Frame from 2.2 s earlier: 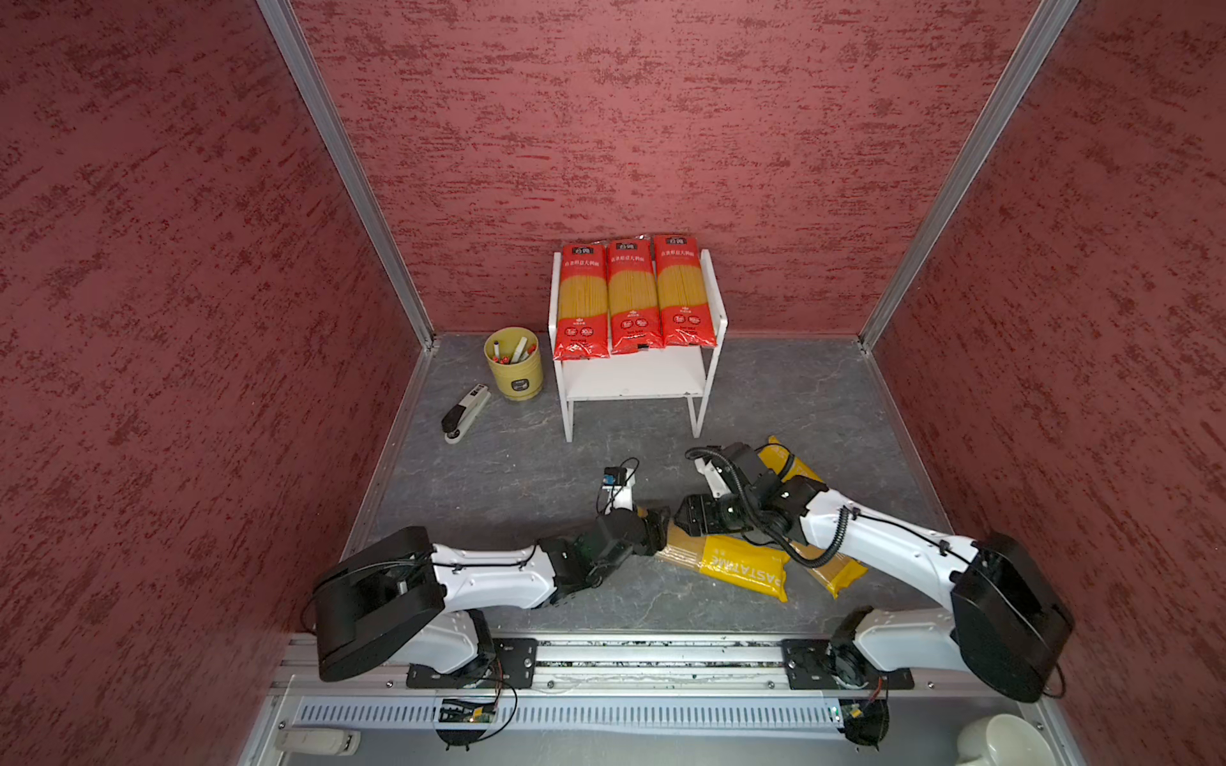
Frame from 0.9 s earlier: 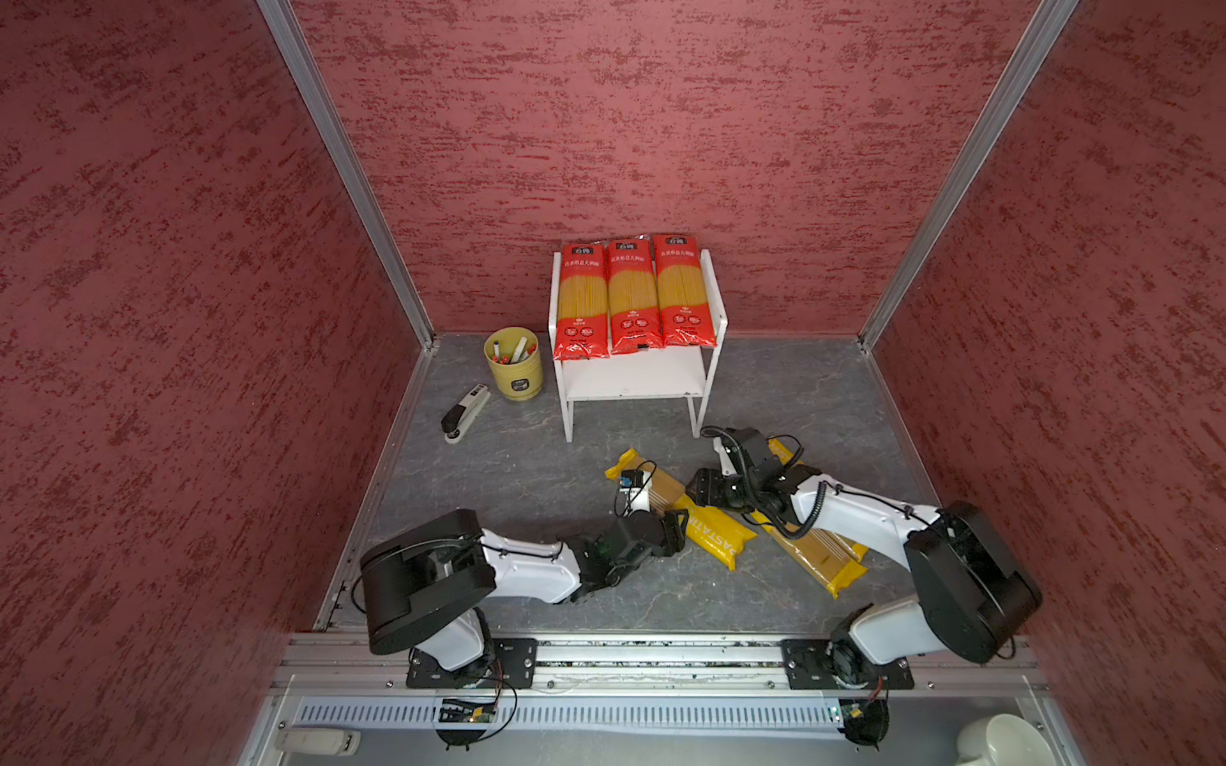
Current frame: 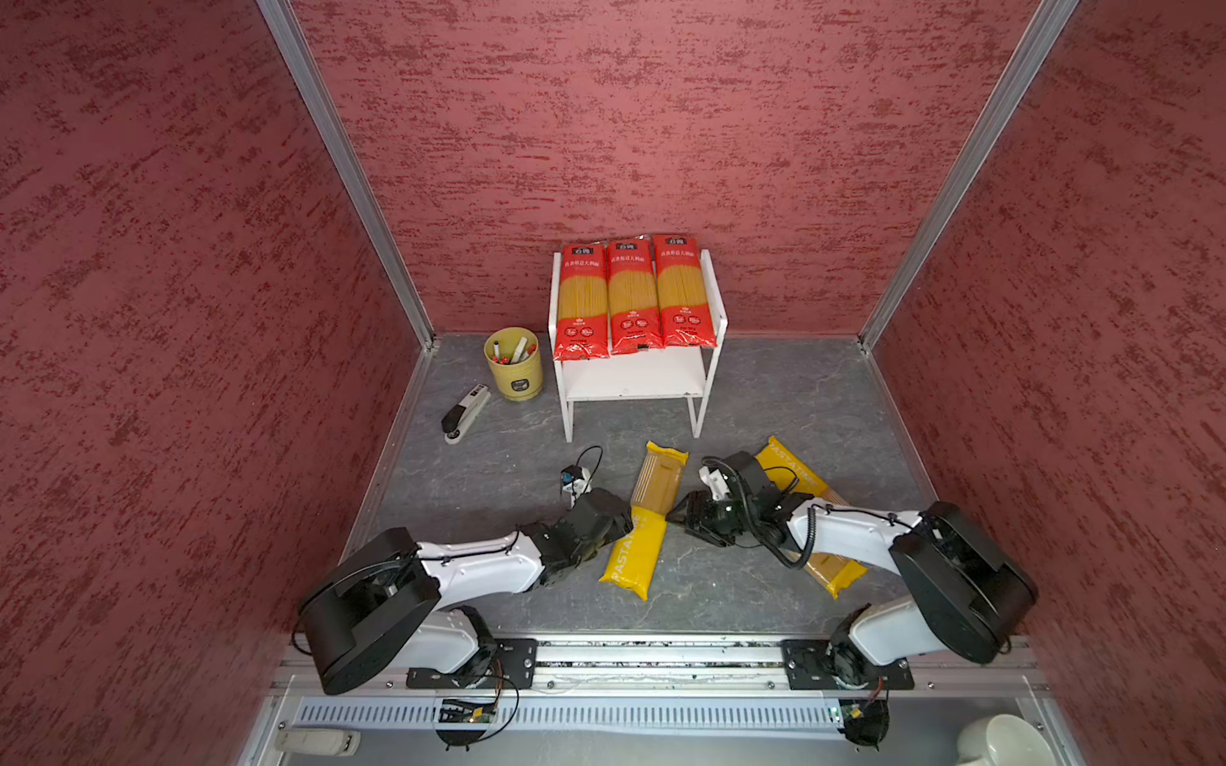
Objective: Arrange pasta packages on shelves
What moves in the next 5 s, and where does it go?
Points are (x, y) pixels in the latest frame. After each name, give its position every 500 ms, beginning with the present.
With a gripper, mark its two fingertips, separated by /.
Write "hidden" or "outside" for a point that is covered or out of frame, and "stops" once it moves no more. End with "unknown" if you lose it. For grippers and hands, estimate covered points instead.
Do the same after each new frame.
yellow spaghetti package: (646, 519) (646, 519) (646, 517) (650, 516) (635, 472) (626, 449) (619, 433) (616, 413) (619, 394) (618, 384) (606, 366)
robot's left gripper: (605, 519)/(629, 507) (621, 522)/(637, 516) (629, 520)/(637, 516) (622, 500)/(636, 494) (592, 469)/(613, 461) (603, 466)/(619, 454) (620, 459)/(626, 454) (619, 448)/(622, 444) (620, 421)/(625, 414) (615, 422)/(624, 408) (573, 443)/(588, 426)
robot's right gripper: (666, 520)/(683, 531) (657, 511)/(667, 522) (654, 511)/(657, 514) (654, 507)/(656, 508) (639, 452)/(639, 453) (632, 429)/(633, 430) (632, 421)/(632, 422) (647, 438)/(652, 448) (639, 448)/(643, 457) (631, 448)/(631, 449) (618, 420)/(618, 421)

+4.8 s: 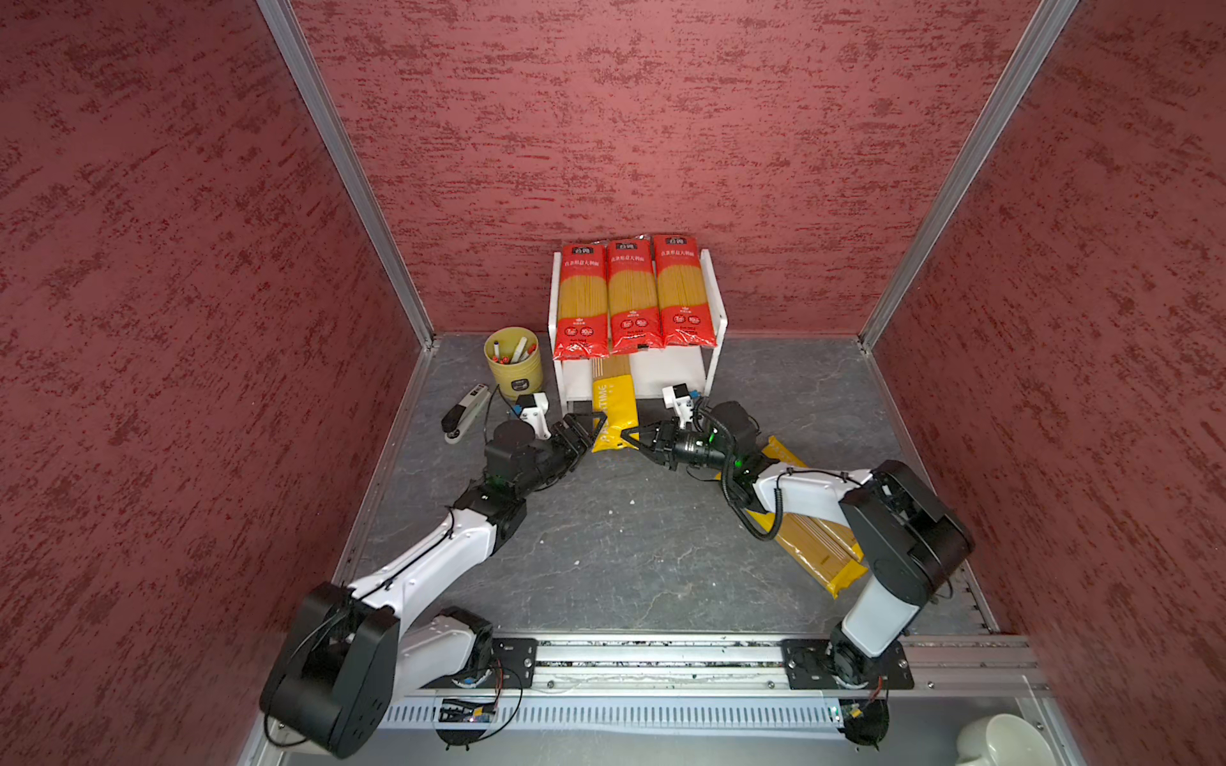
yellow spaghetti package: (611, 375) (600, 352) (588, 347) stops
yellow spaghetti package: (791, 530) (791, 530) (791, 530) (791, 530) (791, 530) (772, 523) (727, 512) (687, 513) (654, 516) stops
robot's left gripper: (592, 433)/(605, 416) (559, 465)/(578, 448) (574, 478)/(595, 463) (597, 484)/(621, 473) (671, 503)/(701, 513) (679, 497)/(710, 509) (669, 499)/(698, 507) (676, 514)/(704, 519) (632, 518)/(659, 514) (628, 522)/(644, 518) (634, 520)/(643, 518)
robot's right gripper: (624, 431)/(625, 432) (606, 410)/(606, 411) (595, 405)/(595, 406) (620, 434)/(624, 444) (714, 464)/(736, 473) (715, 503)/(740, 510) (675, 483)/(696, 493) (720, 502)/(743, 513) (656, 504)/(676, 514) (655, 510)/(667, 518) (658, 514)/(661, 517)

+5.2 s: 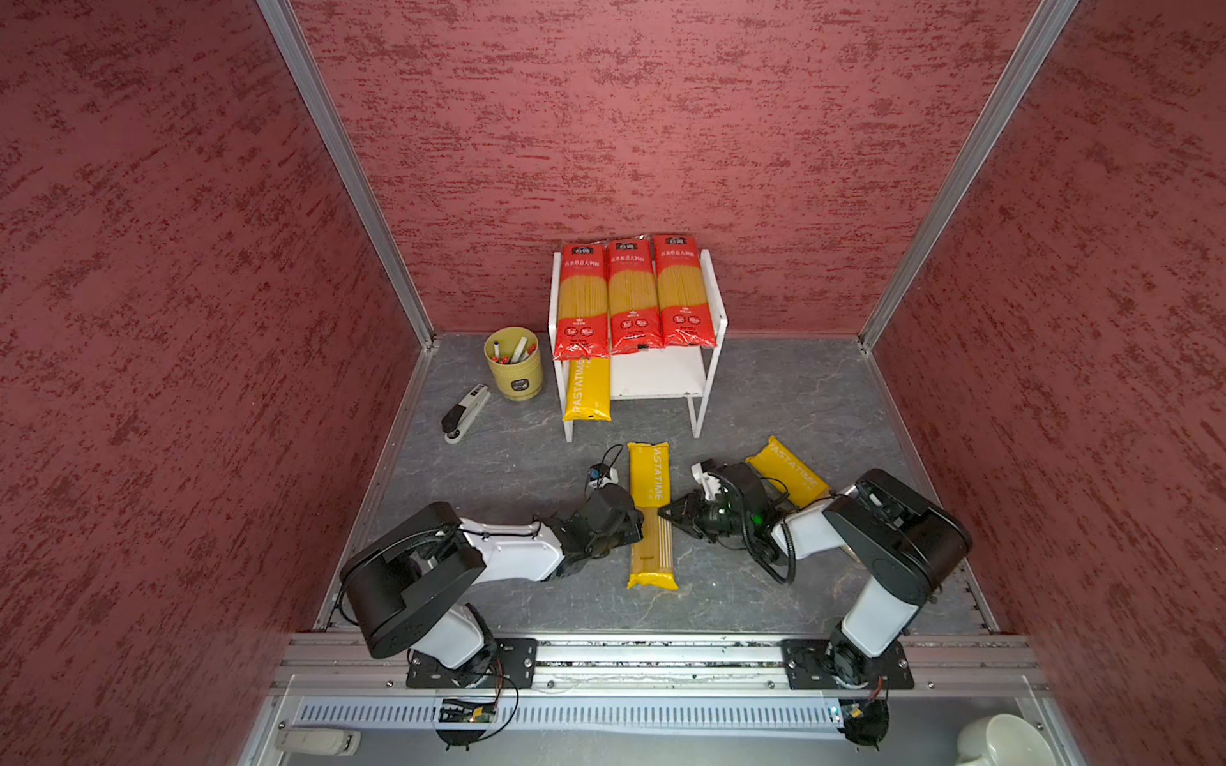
yellow spaghetti package: (651, 517) (660, 512) (667, 498) (641, 435) (641, 418) (646, 414) (646, 400) (647, 386) (643, 369) (636, 350) (625, 343)
robot's left gripper: (634, 520)/(643, 518) (634, 514)/(654, 510) (607, 487)/(630, 483) (611, 474)/(633, 466) (622, 469)/(640, 456) (643, 461)/(649, 455) (649, 447)/(653, 442) (656, 432)/(660, 425) (643, 438)/(654, 423) (626, 471)/(646, 460) (621, 494)/(645, 484)
robot's right gripper: (658, 514)/(661, 517) (665, 519)/(666, 520) (668, 497)/(669, 497) (646, 432)/(646, 432) (653, 410)/(653, 411) (657, 413)/(658, 416) (676, 449)/(683, 462) (669, 447)/(671, 456) (662, 423)/(662, 425) (650, 405)/(651, 407) (639, 398)/(639, 400)

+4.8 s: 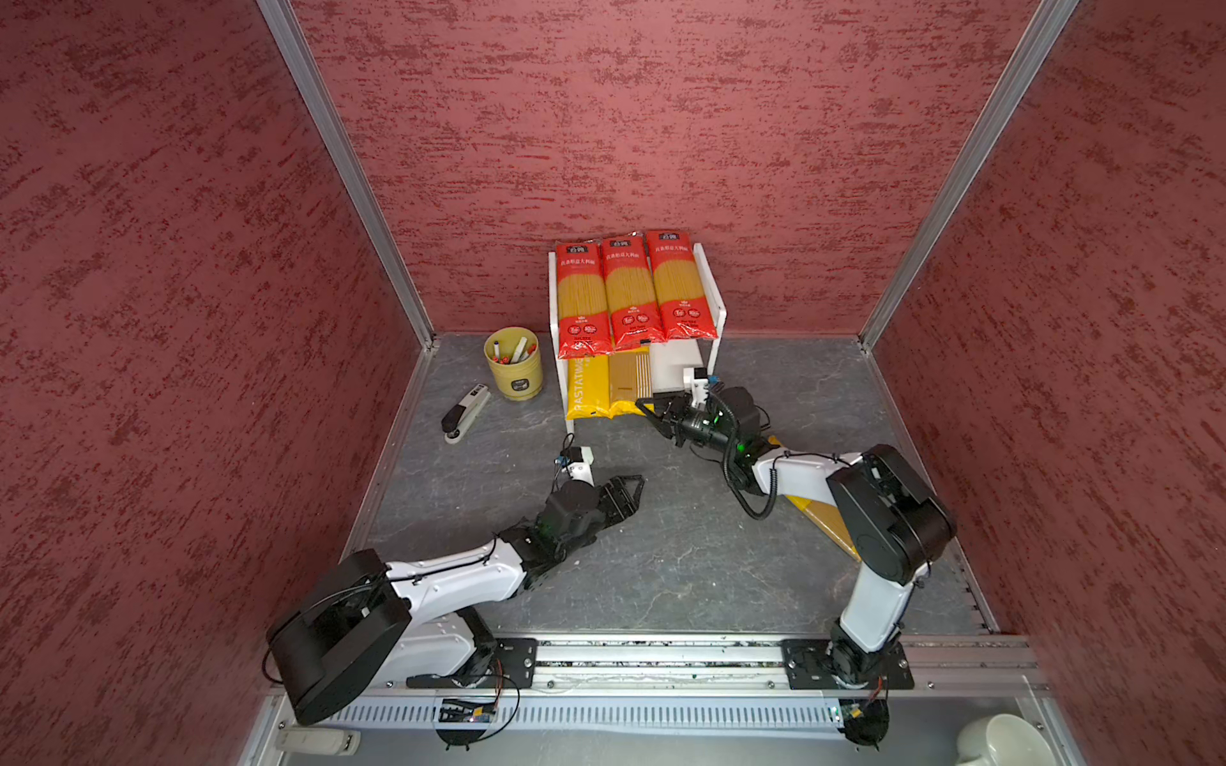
yellow spaghetti package: (818, 500) (818, 500) (818, 500) (816, 499) (797, 496) (757, 492) (737, 503) (690, 527) (689, 527) (684, 526) (683, 512)
robot's left gripper: (619, 491)/(642, 480) (622, 494)/(645, 484) (662, 491)/(689, 489) (700, 499)/(729, 508) (698, 500)/(726, 509) (692, 499)/(721, 504) (688, 501)/(716, 505) (649, 501)/(675, 497) (657, 512)/(680, 508) (662, 520)/(671, 518) (657, 510)/(667, 507)
robot's right gripper: (640, 401)/(641, 402) (643, 398)/(646, 406) (702, 424)/(711, 434) (776, 449)/(803, 465) (746, 463)/(767, 478) (718, 466)/(738, 481) (757, 475)/(779, 491) (692, 505)/(716, 519) (709, 502)/(726, 517) (684, 507)/(692, 513) (684, 508)/(685, 508)

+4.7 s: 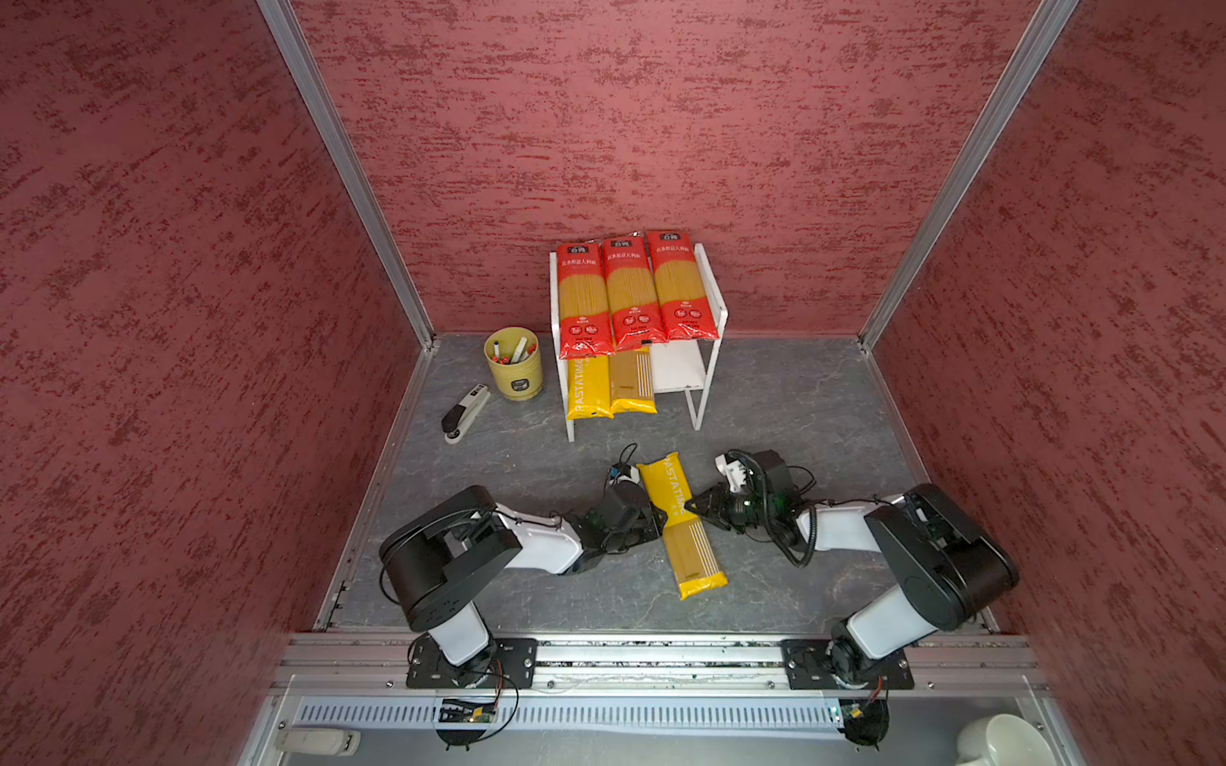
yellow spaghetti package: (682, 525) (683, 503) (682, 481) (676, 461) (666, 447) (668, 416) (669, 369) (667, 338) stops
robot's left gripper: (659, 520)/(667, 518) (643, 499)/(655, 494) (620, 480)/(642, 475) (667, 486)/(683, 488) (671, 474)/(676, 473) (680, 436)/(684, 433) (665, 411)/(678, 397) (615, 429)/(636, 419) (549, 453)/(581, 445) (451, 457)/(493, 443) (462, 438)/(507, 429)
robot's right gripper: (684, 507)/(688, 510) (686, 500)/(687, 500) (688, 465)/(688, 465) (682, 441)/(682, 442) (691, 449)/(696, 455) (693, 477)/(699, 485) (684, 431)/(685, 435) (680, 386)/(681, 391) (700, 400)/(709, 414) (813, 421)/(851, 434) (820, 430)/(866, 445)

